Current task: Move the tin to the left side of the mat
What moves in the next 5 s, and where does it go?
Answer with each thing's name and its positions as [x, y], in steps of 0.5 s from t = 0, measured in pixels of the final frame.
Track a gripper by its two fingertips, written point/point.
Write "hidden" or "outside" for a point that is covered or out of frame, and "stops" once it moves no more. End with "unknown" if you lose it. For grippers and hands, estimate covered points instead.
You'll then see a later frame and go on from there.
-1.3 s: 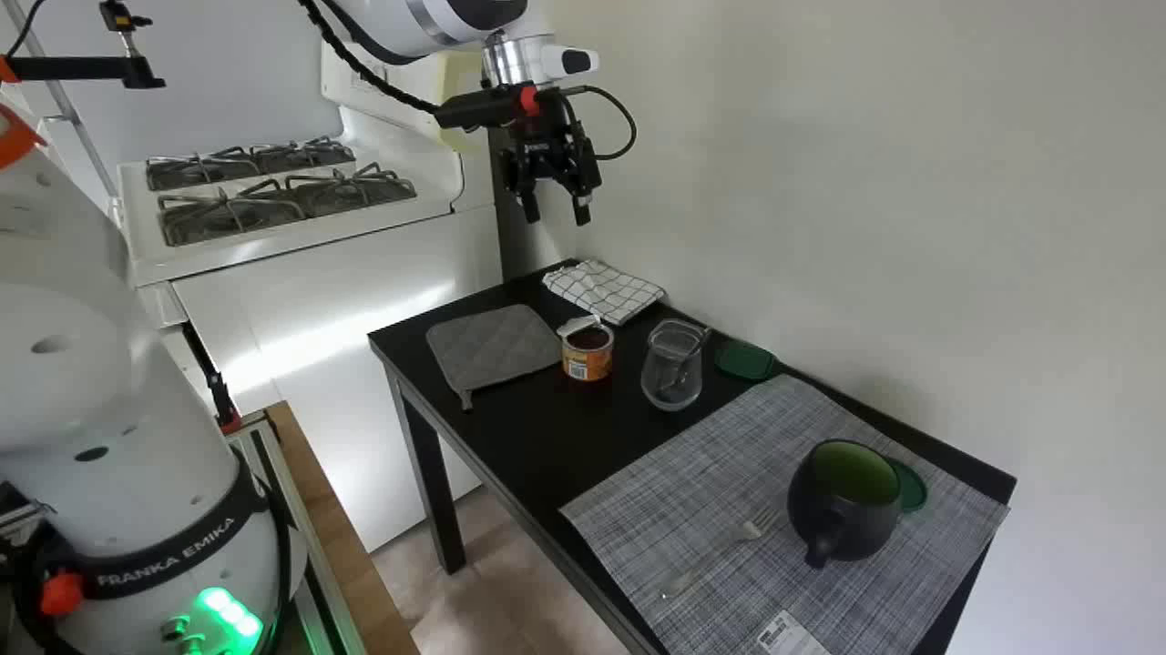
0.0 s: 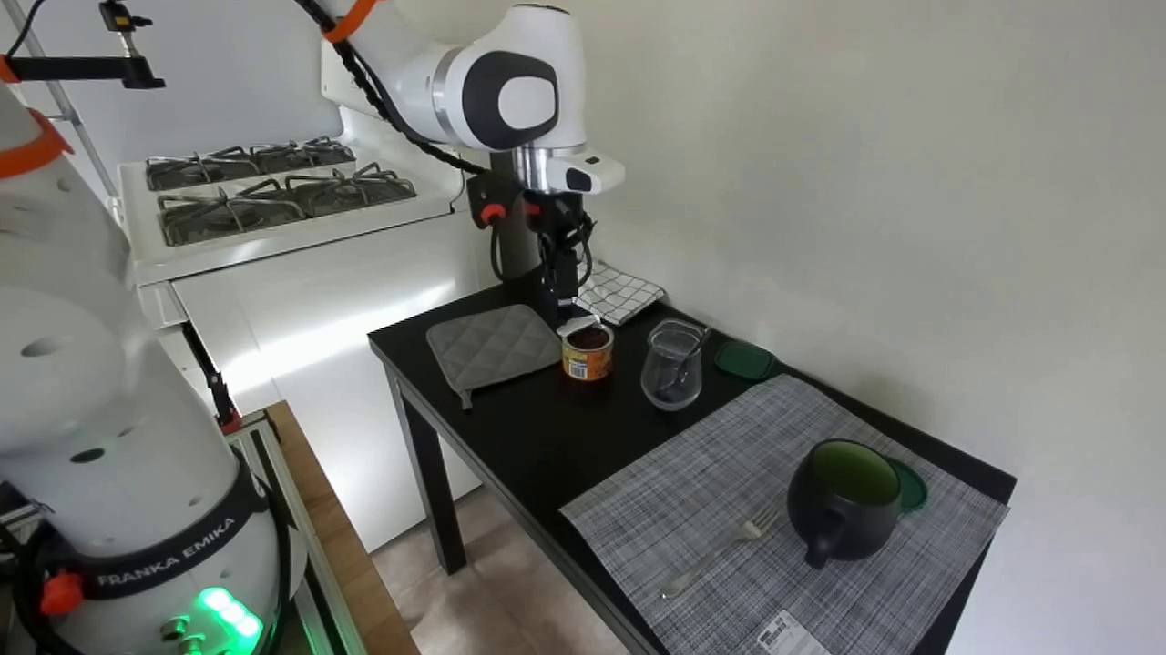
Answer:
orange tin can: [587, 351] [587, 351] [587, 351] [588, 351] [591, 350] [594, 349] [588, 337] [572, 317] [546, 294] [542, 287] [531, 271]
gripper: [567, 318]/[554, 290] [563, 334]/[555, 304] [587, 354]/[583, 319] [595, 365]/[593, 346] [596, 365]/[593, 347] [597, 360]/[597, 356] [596, 350]/[595, 346] [585, 325]/[583, 321] [559, 296]/[555, 293] [561, 295]/[557, 292] [545, 271]/[541, 269]

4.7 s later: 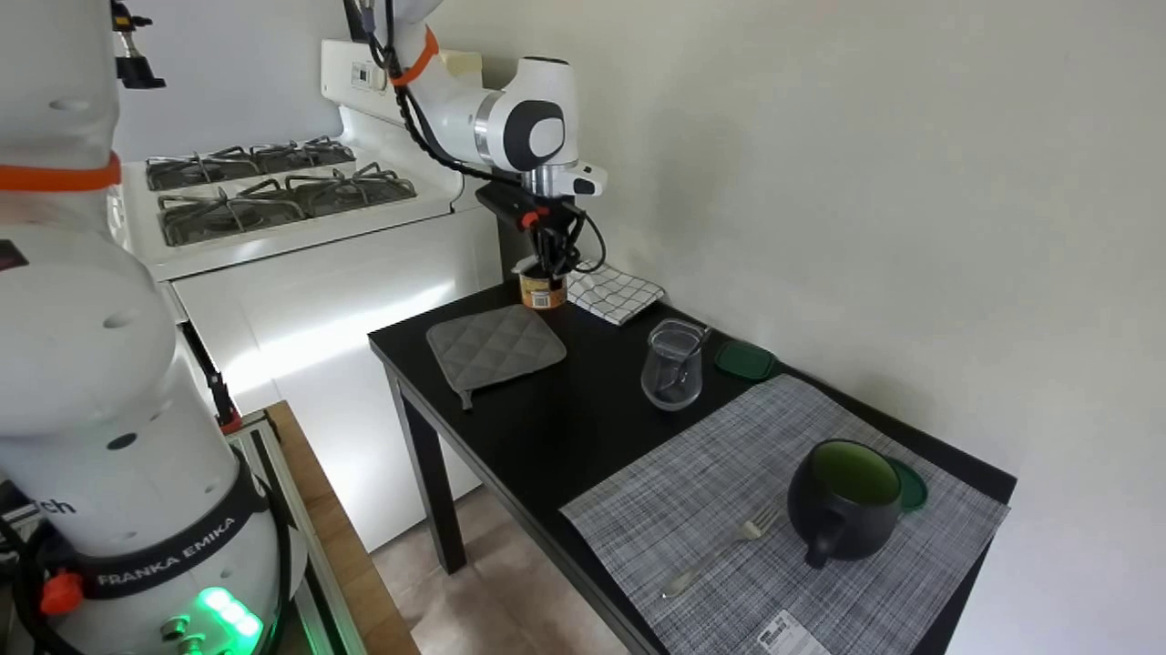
orange tin can: [541, 284] [526, 265] [526, 268] [526, 273] [512, 281] [499, 288] [498, 295] [514, 272] [517, 280] stops
gripper: [557, 288]/[553, 286] [544, 266]/[540, 264] [551, 274]/[546, 272] [545, 275]/[541, 273] [523, 277]/[519, 276] [518, 289]/[513, 288] [516, 294]/[511, 293] [531, 270]/[526, 268] [535, 281]/[530, 280] [540, 287]/[529, 284] [551, 268]/[521, 258]

